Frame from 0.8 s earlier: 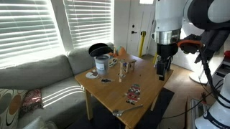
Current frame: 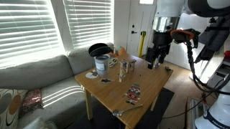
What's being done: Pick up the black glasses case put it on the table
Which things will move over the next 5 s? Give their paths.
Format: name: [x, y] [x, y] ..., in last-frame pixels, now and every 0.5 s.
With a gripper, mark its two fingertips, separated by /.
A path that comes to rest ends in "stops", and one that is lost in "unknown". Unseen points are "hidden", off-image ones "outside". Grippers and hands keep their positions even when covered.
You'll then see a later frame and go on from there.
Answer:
black glasses case: [100, 50] [100, 50] [100, 50] [100, 50] [100, 50] [100, 50] [100, 50] [100, 50] [98, 45] [102, 32] [121, 31]
gripper: [160, 63]/[150, 68] [152, 58]/[137, 59] [135, 46]/[119, 41] [133, 46]/[118, 40] [129, 41]/[118, 34] [120, 45]/[109, 40] [113, 49]/[103, 44] [108, 52]/[103, 49] [105, 50]/[105, 50] [109, 39]/[108, 39] [128, 38]/[128, 37]

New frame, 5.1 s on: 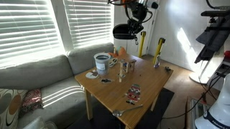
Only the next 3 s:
black glasses case: [124, 32] [130, 38] [135, 45] [133, 51] [131, 57] stops
gripper: [130, 38]/[130, 38] [133, 41]/[133, 41] [138, 50]/[138, 49] [134, 55]/[134, 55] [131, 60]/[132, 59] [130, 55]/[130, 52] unknown

